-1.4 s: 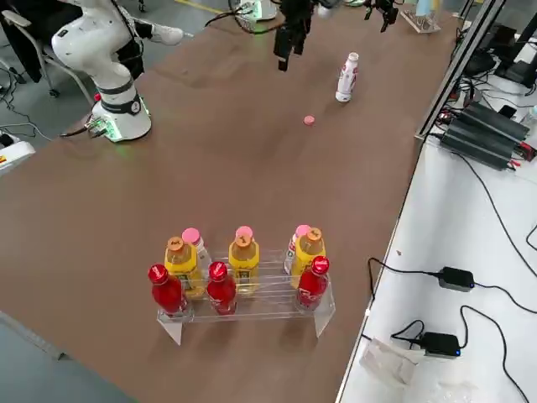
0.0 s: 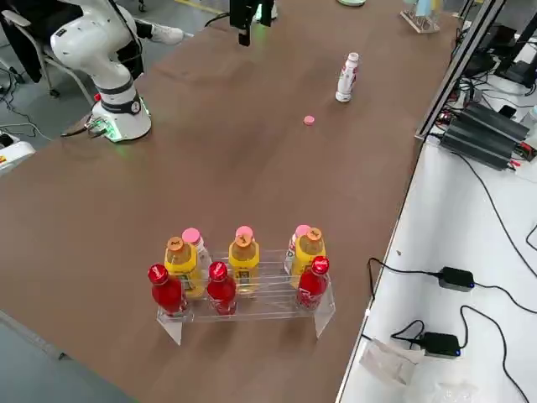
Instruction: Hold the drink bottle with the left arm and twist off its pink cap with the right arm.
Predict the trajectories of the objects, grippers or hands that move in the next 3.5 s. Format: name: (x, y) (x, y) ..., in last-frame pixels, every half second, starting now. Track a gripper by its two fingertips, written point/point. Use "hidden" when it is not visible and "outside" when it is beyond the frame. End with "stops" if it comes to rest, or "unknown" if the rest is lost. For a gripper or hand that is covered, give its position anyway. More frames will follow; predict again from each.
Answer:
robot's right gripper: (245, 44)/(264, 26) (255, 37)/(271, 19) (255, 38)/(272, 21) (255, 39)/(273, 21) (255, 39)/(273, 21) (262, 41)/(279, 23) (261, 41)/(278, 23) (258, 43)/(276, 25)

